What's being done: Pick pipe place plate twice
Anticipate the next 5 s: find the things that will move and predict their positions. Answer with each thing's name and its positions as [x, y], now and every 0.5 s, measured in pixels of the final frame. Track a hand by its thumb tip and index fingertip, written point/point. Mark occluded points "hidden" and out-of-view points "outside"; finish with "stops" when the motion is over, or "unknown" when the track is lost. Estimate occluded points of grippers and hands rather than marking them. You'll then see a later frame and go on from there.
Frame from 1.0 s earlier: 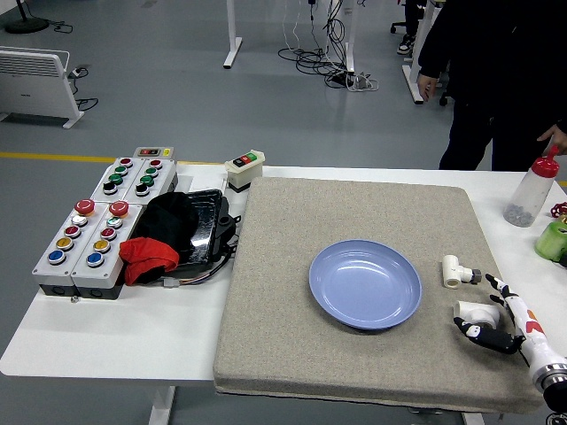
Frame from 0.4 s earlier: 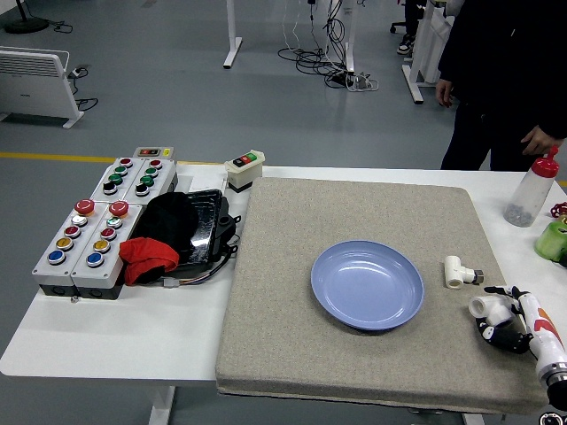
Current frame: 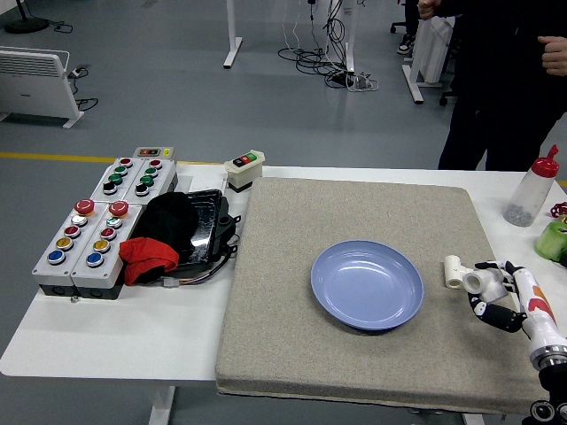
white plastic pipe tee fitting: [485, 284] [402, 274] [400, 281] stops
white pipe tee with metal nut: [460, 273] [460, 273] [460, 273] [460, 273] [460, 273] [460, 273] [463, 273] [449, 237] [344, 260] [338, 295] [338, 295]
white and black robot hand: [470, 293]/[476, 266] [392, 286]/[389, 257] [378, 292]/[380, 243] [418, 252]/[440, 196] [439, 279]/[451, 234] [440, 287]/[448, 247] [447, 283]/[447, 265] [431, 250]/[431, 230] [332, 281]/[324, 259] [322, 311]/[316, 251] [345, 266]/[358, 205]
human hand on the left: [431, 5]/[423, 8] [459, 9]/[453, 13] [467, 4]/[461, 10] outside outside outside outside outside outside outside outside
human hand on the right: [539, 39]/[545, 49] [544, 28]/[540, 35] [541, 4]/[536, 12] outside outside outside outside outside outside outside outside

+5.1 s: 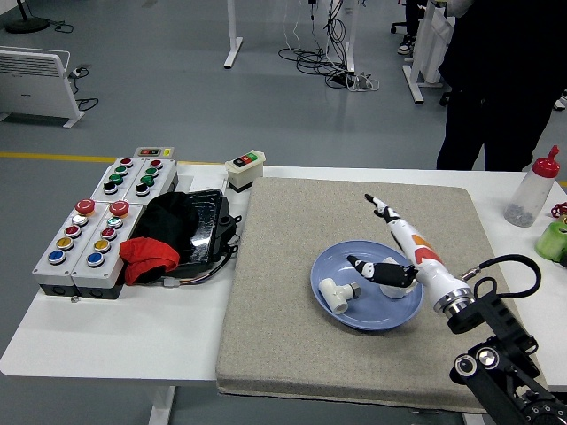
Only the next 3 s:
white and black robot hand: [349, 258]/[366, 196] [469, 208]/[507, 174] [532, 221]/[559, 200] [547, 230]/[565, 211] [549, 232]/[565, 214] stops
human hand on the left: outside outside [426, 73]/[423, 81] [408, 89]/[404, 97] [394, 109]/[388, 116] [404, 133]/[394, 140] [411, 162]/[394, 170]
human hand on the right: outside outside [528, 112]/[527, 120] [521, 128]/[520, 136] [529, 152]/[528, 162] [542, 162]/[542, 173] [530, 159]/[525, 167]

